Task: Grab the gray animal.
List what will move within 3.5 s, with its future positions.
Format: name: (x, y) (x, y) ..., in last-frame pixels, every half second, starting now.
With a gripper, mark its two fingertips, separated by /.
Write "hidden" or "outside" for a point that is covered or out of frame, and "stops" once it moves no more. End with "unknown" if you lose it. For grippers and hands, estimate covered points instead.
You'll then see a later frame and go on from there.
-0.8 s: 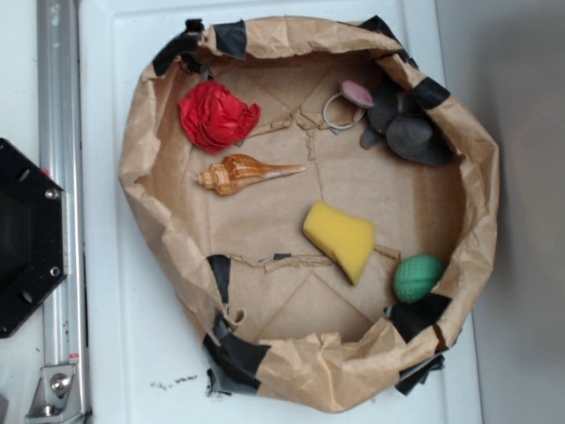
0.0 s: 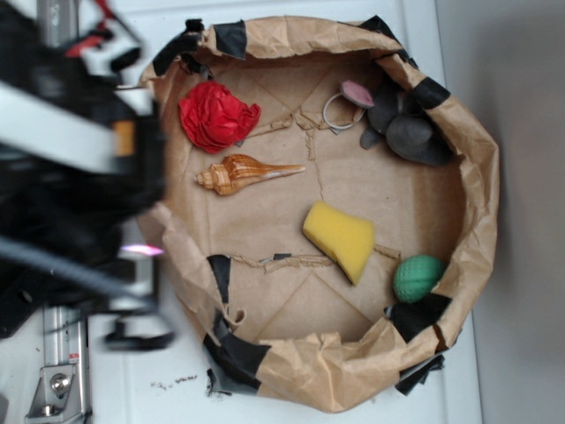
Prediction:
yellow sponge: (341, 239) (341, 239) (357, 240) (358, 232) (360, 223) (358, 222) (350, 237) (350, 237)
black robot gripper: (124, 124)/(119, 243) (282, 120)/(271, 221) (360, 122)/(346, 205) (378, 116)/(364, 189) (396, 110)/(383, 174) (398, 117)/(390, 155) (364, 119)/(362, 159) (353, 137)/(353, 181)

